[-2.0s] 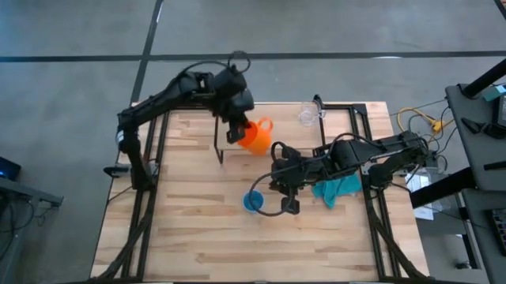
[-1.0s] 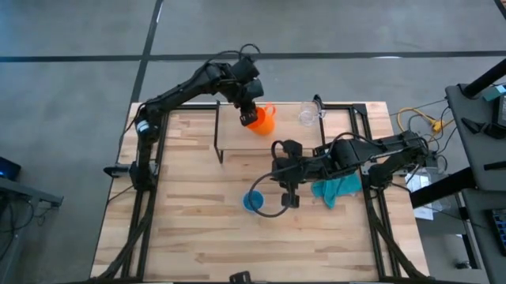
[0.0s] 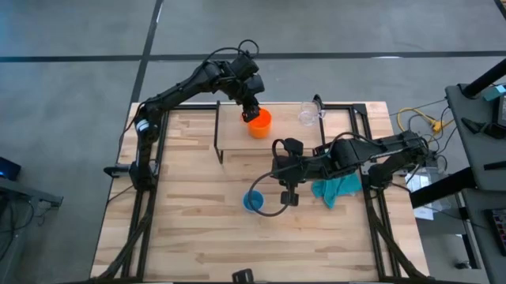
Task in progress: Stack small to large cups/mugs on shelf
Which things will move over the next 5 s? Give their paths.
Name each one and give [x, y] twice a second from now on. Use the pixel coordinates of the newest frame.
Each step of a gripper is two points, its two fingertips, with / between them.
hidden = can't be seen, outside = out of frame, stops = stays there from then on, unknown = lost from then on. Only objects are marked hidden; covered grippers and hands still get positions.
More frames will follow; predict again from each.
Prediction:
orange plastic mug: [259, 123] [258, 123] [258, 123] [266, 125] [274, 127] [280, 128] stops
robot's left gripper: [259, 103]/[260, 107] [252, 105]/[253, 110] [246, 111]/[247, 115] [250, 113]/[250, 116] [251, 108]/[251, 112] [251, 104]/[252, 108] [247, 102]/[248, 106] [230, 123]/[230, 128] [230, 165]/[229, 170] [249, 183]/[248, 188] [253, 186]/[252, 190]
robot's right gripper: [271, 175]/[271, 173] [271, 175]/[271, 173] [271, 176]/[271, 174] [271, 176]/[271, 174] [271, 175]/[271, 173] [274, 161]/[275, 160] [283, 148]/[283, 146] [277, 148]/[278, 146] [270, 165]/[271, 163] [271, 168]/[272, 166] [286, 168]/[286, 166]

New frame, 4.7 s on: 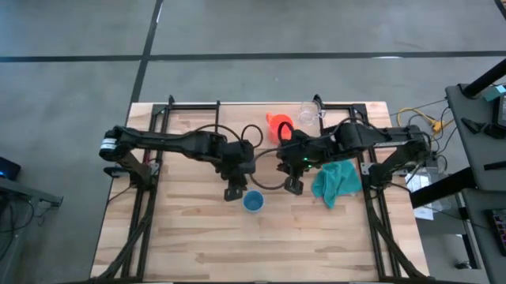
blue plastic cup: [253, 201] [253, 201] [253, 201] [252, 199] [253, 198] [254, 198] [254, 197] [252, 196] [251, 182] [249, 149] [243, 128]
robot's left gripper: [249, 185]/[249, 189] [256, 187]/[256, 191] [257, 191]/[257, 195] [253, 192]/[254, 196] [254, 192]/[255, 195] [259, 187]/[259, 191] [256, 184]/[256, 188] [257, 185]/[257, 189] [257, 187]/[257, 187] [254, 141]/[254, 141] [241, 112]/[241, 112]
robot's right gripper: [277, 169]/[278, 167] [294, 168]/[294, 166] [300, 172]/[300, 170] [298, 174]/[298, 172] stops

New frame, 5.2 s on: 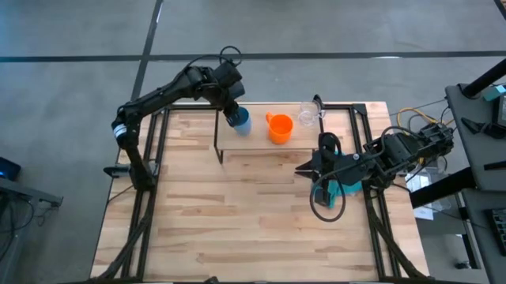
robot's left gripper: [239, 109]/[239, 109] [235, 114]/[235, 115] [238, 110]/[240, 113] [240, 97]/[241, 100] [219, 87]/[221, 90] [218, 91]/[219, 94] [228, 97]/[229, 101] [228, 98]/[229, 101] [225, 98]/[225, 101] [211, 97]/[211, 100] [176, 106]/[175, 110]
robot's right gripper: [295, 172]/[296, 169] [296, 172]/[296, 170] [296, 172]/[296, 170] [295, 172]/[296, 170] [295, 172]/[296, 170] [297, 164]/[298, 162] [299, 149]/[300, 148] [304, 122]/[305, 121] [301, 114]/[302, 113] [305, 111]/[306, 110] [341, 107]/[342, 106]

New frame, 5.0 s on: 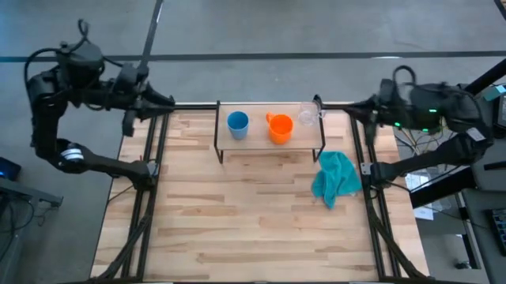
robot's left gripper: [176, 106]/[175, 110] [160, 113]/[159, 118] [150, 127]/[148, 132] [161, 139]/[159, 144] [174, 155]/[171, 159] [182, 157]/[181, 161] [192, 151]/[191, 154] [197, 148]/[196, 151] [199, 149]/[199, 152] [202, 152]/[201, 155] [202, 152]/[202, 155]
robot's right gripper: [341, 107]/[342, 106] [355, 130]/[354, 128] [366, 149]/[365, 147] [352, 153]/[351, 151] [335, 163]/[335, 161] [330, 167]/[329, 165] [326, 158]/[325, 157] [322, 161]/[322, 159] [317, 165]/[317, 164] [315, 169]/[314, 167] [314, 170]/[314, 169]

